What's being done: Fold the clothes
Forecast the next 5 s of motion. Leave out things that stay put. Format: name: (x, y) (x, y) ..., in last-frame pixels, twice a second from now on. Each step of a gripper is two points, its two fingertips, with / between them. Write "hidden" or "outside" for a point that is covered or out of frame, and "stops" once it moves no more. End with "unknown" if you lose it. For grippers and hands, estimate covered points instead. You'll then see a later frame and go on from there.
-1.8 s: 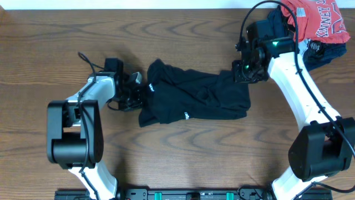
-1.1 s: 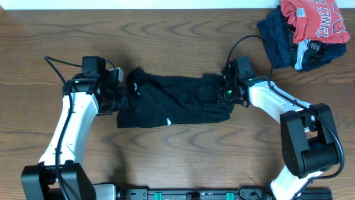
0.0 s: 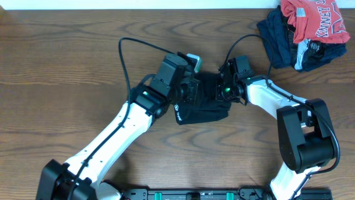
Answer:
black garment with white logo: (197, 97) (200, 94) (200, 94) (200, 94) (199, 94) (197, 94) (215, 78) (262, 39) (303, 11) (324, 3) hidden
robot's left gripper: (200, 85)/(200, 85) (211, 89)/(212, 89) (207, 77)/(230, 88) (165, 65)/(192, 70) (133, 76)/(161, 76) (134, 78)/(162, 78) (134, 79)/(161, 78) (134, 79)/(161, 78) (129, 78)/(157, 77) (129, 73)/(157, 72) (127, 71)/(156, 70)
robot's right gripper: (213, 96)/(213, 96) (223, 89)/(223, 89) (258, 64)/(258, 64) (240, 73)/(249, 75) (215, 86)/(234, 87) (213, 88)/(213, 88) (222, 67)/(222, 67) (268, 33)/(268, 33) outside outside outside

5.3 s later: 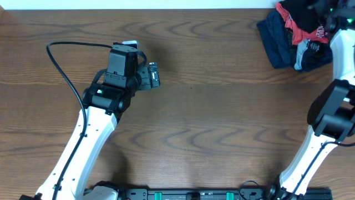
black garment with white logo: (306, 11) (312, 17) (319, 23) (319, 25) (317, 28) (317, 29) (319, 28) stops
robot's right gripper: (324, 7)/(324, 7) (327, 39)/(335, 47) (349, 15)/outside (340, 3)/(343, 4) (317, 32)/(326, 34) outside outside outside (282, 85)/(323, 83) (260, 109)/(292, 106) (260, 111)/(290, 111)

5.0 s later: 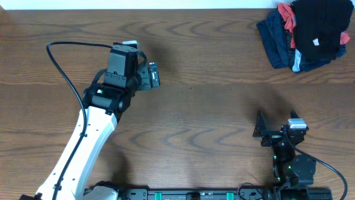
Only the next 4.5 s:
robot's left gripper: (127, 71)/(155, 69) (127, 71)/(155, 69) (118, 73)/(148, 71) (101, 92)/(129, 91) (98, 107)/(125, 106) (99, 113)/(126, 112) stops

